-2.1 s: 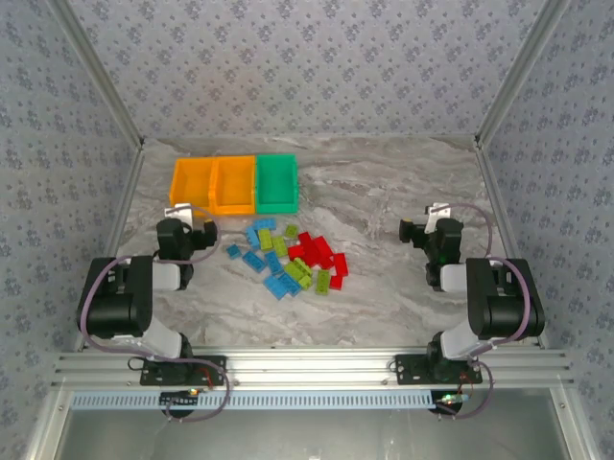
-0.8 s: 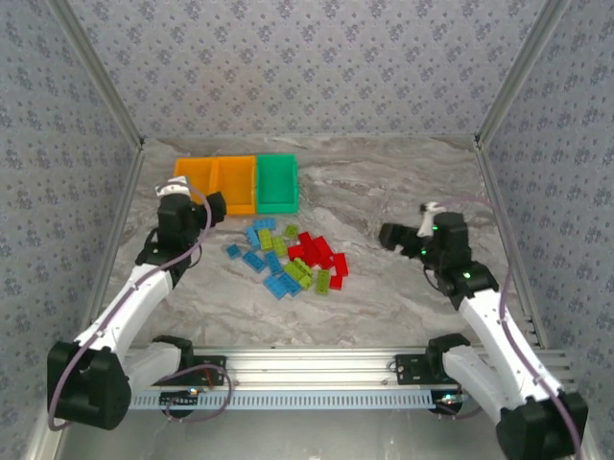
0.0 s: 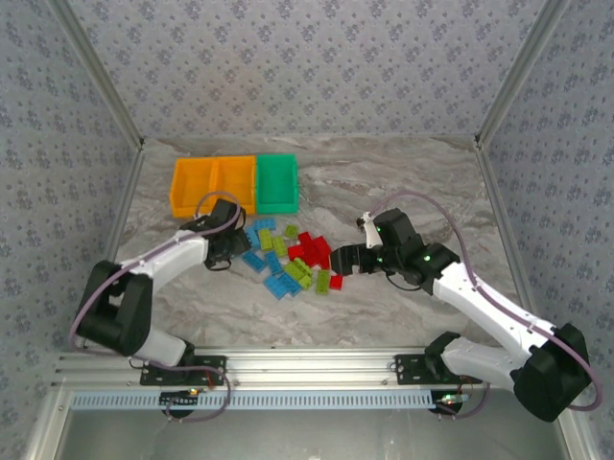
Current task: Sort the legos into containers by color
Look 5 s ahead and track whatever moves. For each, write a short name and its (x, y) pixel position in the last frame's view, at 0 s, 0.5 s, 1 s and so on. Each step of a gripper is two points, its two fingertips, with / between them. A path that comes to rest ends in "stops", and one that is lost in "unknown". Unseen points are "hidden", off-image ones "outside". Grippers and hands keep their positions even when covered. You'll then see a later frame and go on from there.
red lego brick: hidden (341, 264) (341, 264) (341, 264) (341, 264) (341, 264) (341, 264) hidden (300, 189) (278, 183) (274, 195)
robot's left gripper: (217, 256)/(240, 244) (231, 252)/(243, 246) (213, 225)/(222, 221) (183, 180)/(190, 174) (186, 189)/(197, 180) (235, 189)/(258, 191) (245, 252)/(272, 279) (232, 243)/(261, 269) (204, 232)/(240, 247) (202, 233)/(239, 248) (206, 233)/(243, 244)
robot's right gripper: (333, 260)/(361, 255) (336, 258)/(365, 254) (338, 254)/(367, 250) (343, 253)/(372, 248) (345, 250)/(375, 247) (337, 257)/(361, 255) (333, 269)/(350, 267) (339, 247)/(348, 246) (278, 180)/(287, 178) (274, 190)/(285, 187) (271, 175)/(289, 170)

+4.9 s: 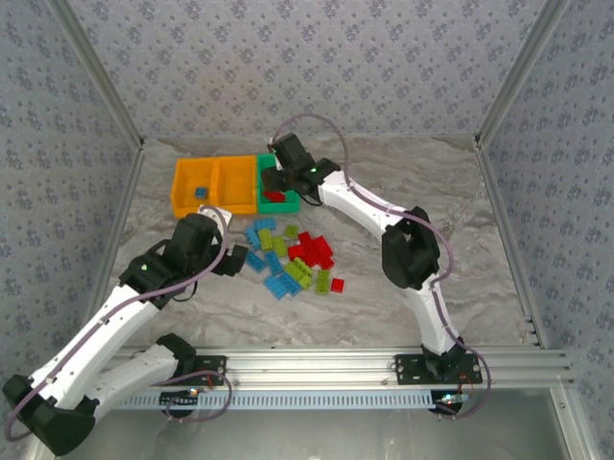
small green lego brick: (291, 231) (291, 231) (291, 231) hidden hidden hidden (249, 192) stops
red lego brick: (322, 247) (322, 247) (322, 247) (322, 247) (322, 247) (322, 247) (322, 247) (322, 247) (322, 247) hidden (320, 212)
robot's left gripper: (202, 234)/(239, 247) (257, 226)/(283, 229) (285, 220)/(301, 222) (287, 228)/(295, 229) (263, 188)/(272, 188) (234, 180)/(245, 179) (230, 174)/(244, 172) (257, 221)/(271, 231) (242, 241)/(265, 265) (233, 240)/(260, 267) (228, 239)/(257, 267)
robot's right gripper: (269, 178)/(286, 173) (318, 204)/(344, 195) (342, 243)/(374, 231) (340, 241)/(372, 230) (337, 239)/(369, 230) (338, 240)/(370, 232) (336, 243)/(368, 236) (320, 253)/(344, 248) (319, 248)/(337, 246) (325, 245)/(338, 244) (317, 220)/(326, 219)

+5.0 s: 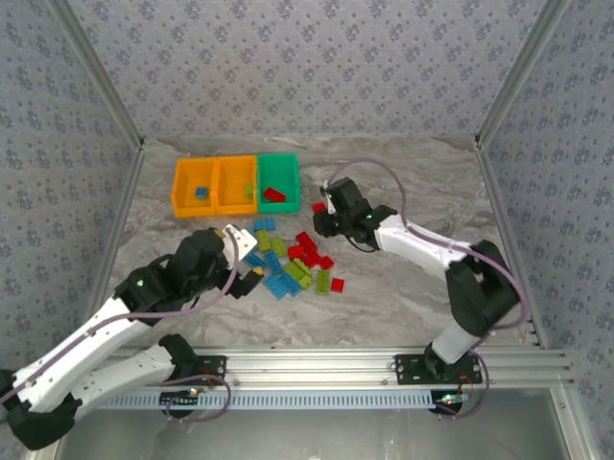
red lego brick: (320, 212) (279, 176) (288, 190) (288, 190) (288, 190) (288, 190) (288, 190) (288, 190) (288, 190) (288, 190) hidden
blue lego brick: (252, 238) (252, 238) (252, 238) (252, 238) (250, 239) (242, 237) (224, 207) (205, 178) hidden (201, 183) (201, 183)
green lego brick: (263, 241) (263, 241) (263, 241) (263, 241) (261, 242) (257, 244) (257, 244) (257, 244) (257, 244) (257, 244) (249, 221)
robot's left gripper: (228, 239)/(257, 267) (225, 236)/(255, 263) (214, 232)/(249, 248) (229, 237)/(251, 230) (244, 236)/(256, 231) (241, 239)/(247, 237) (205, 196)/(210, 194) (184, 181)/(197, 174) (208, 172)/(226, 168) (204, 241)/(234, 249) (191, 245)/(229, 254)
robot's right gripper: (319, 222)/(327, 220) (277, 185)/(285, 183) (276, 178)/(294, 174) (308, 228)/(338, 209) (321, 250)/(349, 231) (316, 249)/(344, 230) (314, 250)/(342, 232) (312, 254)/(340, 236) (297, 243)/(326, 231) (249, 236)/(271, 226) (254, 243)/(267, 237)

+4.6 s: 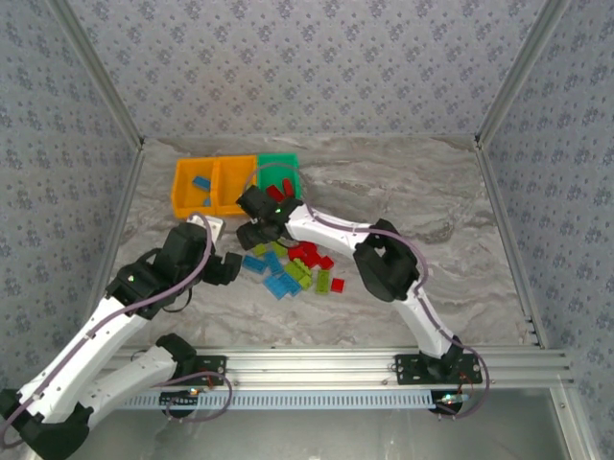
green lego brick: (257, 244) (247, 216) (237, 187) (233, 177) hidden hidden (239, 194) (239, 194) (239, 194) hidden (239, 194)
blue lego brick: hidden hidden (264, 224) (264, 224) (264, 224) hidden hidden hidden hidden hidden (201, 182)
robot's left gripper: (199, 246)/(234, 256) (188, 244)/(227, 254) (177, 243)/(217, 251) (178, 245)/(218, 253) (178, 246)/(218, 253) (203, 247)/(238, 248) (239, 234)/(272, 231) (252, 220)/(279, 217) (258, 223)/(276, 221) (206, 184)/(225, 176) (185, 185)/(203, 176)
robot's right gripper: (248, 238)/(270, 228) (256, 243)/(265, 239) (240, 198)/(248, 194) (232, 180)/(240, 177) (227, 179)/(241, 171) (240, 197)/(260, 177) (296, 203)/(325, 180) (329, 241)/(361, 223) (337, 254)/(370, 241) (334, 247)/(367, 235) (337, 252)/(369, 241)

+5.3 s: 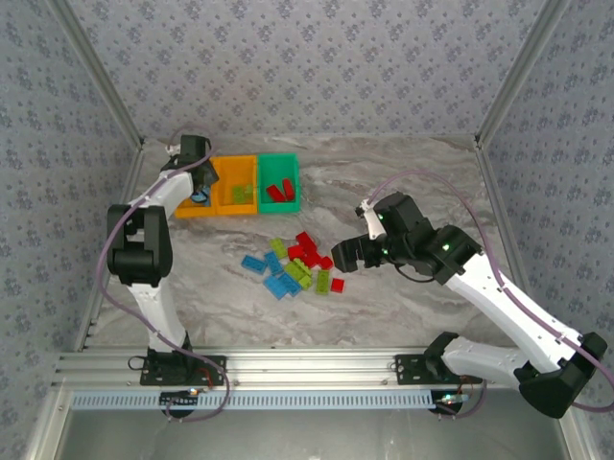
red lego brick: (307, 242) (307, 242) (307, 242) (307, 244) (310, 221) (286, 179) (278, 181) stops
blue lego brick: (253, 264) (253, 264) hidden (253, 264) (253, 264) (253, 264) (253, 264) (253, 264) (253, 264) (252, 269) (237, 252)
robot's left gripper: (183, 185)/(205, 175) (202, 183)/(227, 174) (237, 237)/(267, 255) (232, 250)/(261, 270) (218, 244)/(251, 263) (210, 242)/(244, 260) (206, 241)/(241, 257) (219, 262)/(251, 247) (236, 273)/(255, 252) (241, 274)/(253, 260) (234, 259)/(241, 252)
robot's right gripper: (337, 254)/(369, 244) (328, 249)/(361, 240) (302, 238)/(324, 235) (299, 241)/(313, 238) (304, 210)/(314, 209) (282, 178)/(291, 176) (280, 173)/(297, 169) (291, 206)/(318, 190) (313, 253)/(341, 238) (315, 248)/(344, 234) (304, 263)/(329, 247)

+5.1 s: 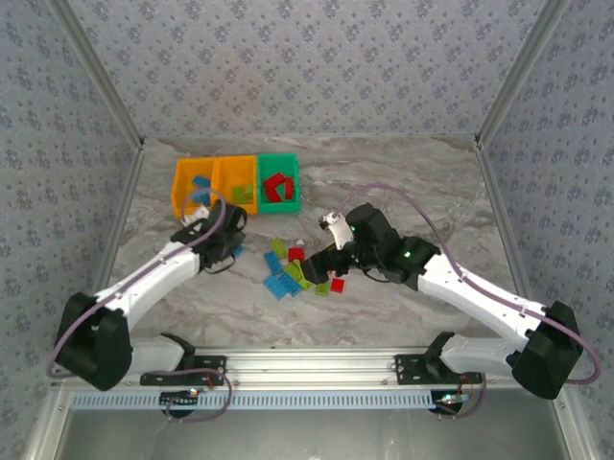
blue lego brick: (233, 247) (209, 186) (200, 162) (198, 173) stops
green lego brick: (278, 247) (278, 247) (278, 247) (278, 247) (279, 247) (282, 248) hidden (246, 186) (239, 193) stops
robot's left gripper: (224, 243)/(231, 236) (175, 177)/(183, 169) (182, 174)/(196, 165) (211, 186)/(231, 184) (209, 239)/(237, 249) (205, 244)/(236, 255) (195, 241)/(229, 251) (190, 239)/(225, 248) (191, 239)/(226, 247) (192, 240)/(227, 246) (244, 257)/(265, 252)
robot's right gripper: (302, 266)/(327, 250) (304, 263)/(330, 249) (308, 260)/(335, 246) (300, 253)/(324, 245) (269, 243)/(289, 236) (278, 244)/(286, 241) (267, 206)/(275, 204) (248, 189)/(255, 185) (232, 180)/(246, 171) (268, 204)/(284, 192) (316, 249)/(338, 231)

